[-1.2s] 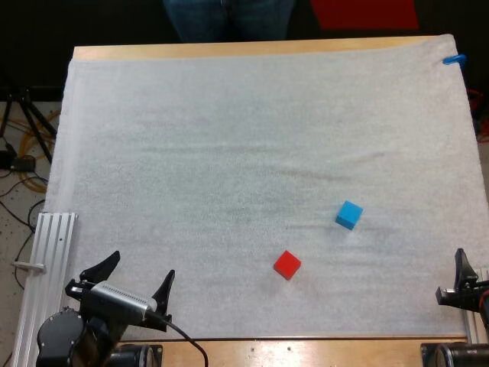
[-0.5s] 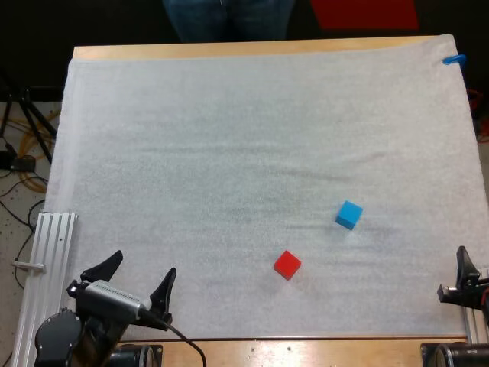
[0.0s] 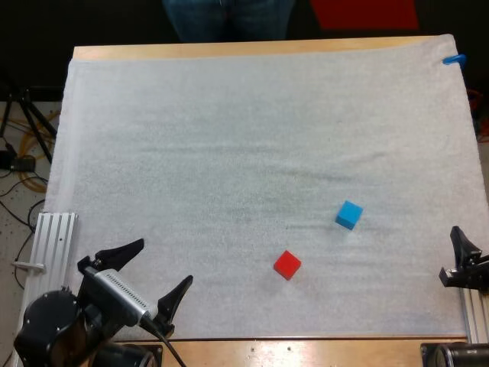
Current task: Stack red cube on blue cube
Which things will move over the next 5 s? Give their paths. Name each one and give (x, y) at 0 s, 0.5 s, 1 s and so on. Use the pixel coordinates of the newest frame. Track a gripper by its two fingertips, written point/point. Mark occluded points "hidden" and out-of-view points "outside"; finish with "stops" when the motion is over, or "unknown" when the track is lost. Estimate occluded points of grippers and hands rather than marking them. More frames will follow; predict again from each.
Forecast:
red cube: (287, 265) (287, 265) (287, 265) (287, 265) (287, 265) hidden hidden hidden (351, 204) stops
robot's left gripper: (167, 281)/(160, 243) (178, 291)/(183, 250) stops
robot's right gripper: (478, 242)/(478, 216) (455, 239)/(445, 212) (387, 239)/(364, 219) (327, 258)/(290, 243) (310, 263)/(274, 249) (304, 275)/(271, 261) (299, 265)/(280, 256) (333, 226)/(316, 213) (364, 207)/(349, 191) (361, 212)/(346, 198) (364, 215)/(343, 194)

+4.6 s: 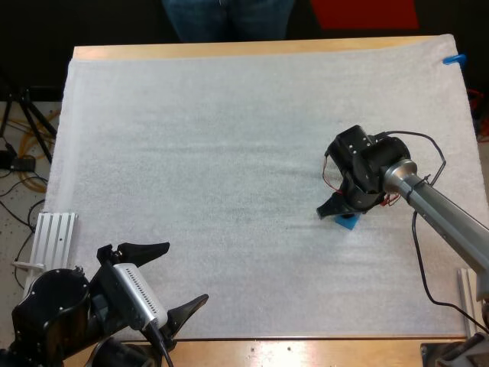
robot's left gripper: (179, 293)/(184, 251) (179, 293)/(184, 251) (179, 293)/(184, 251) (176, 247)/(178, 201) (141, 220)/(127, 173) (140, 236)/(125, 191) (136, 286)/(122, 256) (147, 323)/(135, 289) (143, 289)/(131, 259) (151, 285)/(141, 252) (151, 283)/(140, 250)
robot's right gripper: (360, 212)/(346, 197) (364, 215)/(342, 194) (370, 198)/(350, 172) (407, 169)/(394, 139) (469, 157)/(464, 122) outside outside outside outside (479, 268)/(481, 245) (477, 267)/(479, 244)

